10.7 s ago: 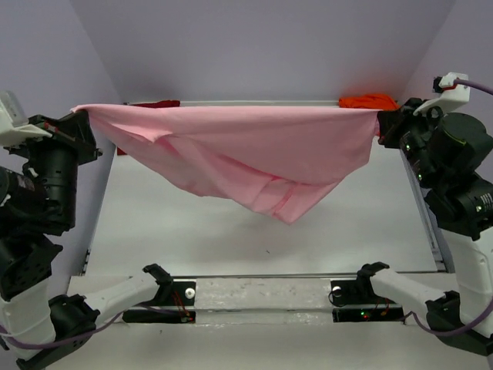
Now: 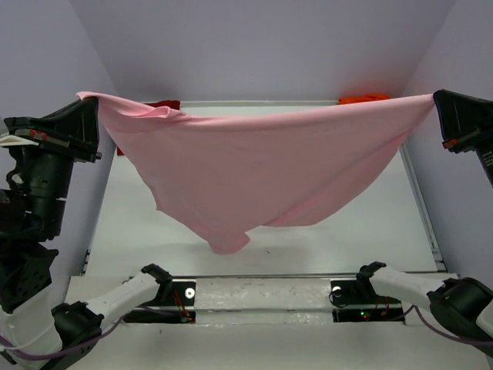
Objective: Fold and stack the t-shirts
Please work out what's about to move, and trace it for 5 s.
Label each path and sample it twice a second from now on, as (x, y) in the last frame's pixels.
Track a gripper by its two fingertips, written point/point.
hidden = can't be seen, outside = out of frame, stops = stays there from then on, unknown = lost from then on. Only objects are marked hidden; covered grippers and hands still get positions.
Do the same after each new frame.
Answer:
pink t-shirt: (243, 163) (243, 166) (242, 168) (241, 171) (240, 173) (239, 176) (239, 178) (238, 181) (237, 183) (236, 186) (235, 188)
left gripper: (89, 98)/(96, 98) (101, 102)/(111, 103) (113, 107)/(126, 108) (125, 111)/(140, 113) (137, 116)/(155, 118) (149, 120)/(170, 123) (160, 125)/(184, 128) (172, 129)/(199, 133) (184, 133)/(214, 139) (196, 138)/(228, 144) (208, 142)/(243, 149)
right gripper: (434, 96)/(438, 92) (421, 106)/(428, 102) (408, 116)/(418, 113) (396, 126)/(408, 124) (383, 136)/(397, 134) (370, 146)/(387, 145) (357, 156)/(377, 156) (345, 166)/(367, 167) (332, 176)/(356, 177) (319, 186)/(346, 188) (307, 196)/(336, 199)

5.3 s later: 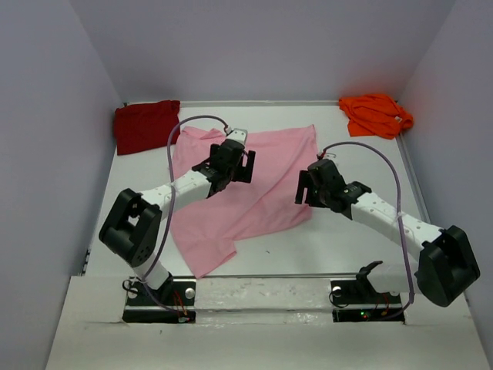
right gripper: (299, 202)/(330, 205) (298, 202)/(328, 204) (297, 201)/(327, 204) (296, 201)/(326, 203) (295, 201)/(324, 202) (295, 201)/(323, 201) (294, 200)/(322, 201) (293, 200)/(321, 200) (292, 200)/(319, 199) stops

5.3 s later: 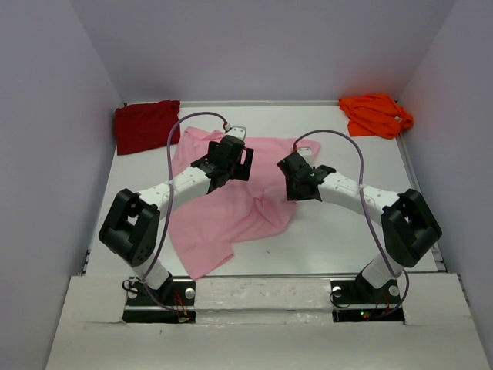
right gripper: (290, 199)/(316, 197) (285, 200)/(309, 198) (281, 201)/(302, 199) (276, 202)/(295, 200) (272, 203)/(289, 201) (267, 204)/(282, 202) (263, 205)/(275, 203) (259, 206)/(268, 204) (256, 204)/(263, 203) (260, 194)/(266, 192) (269, 181)/(274, 179)

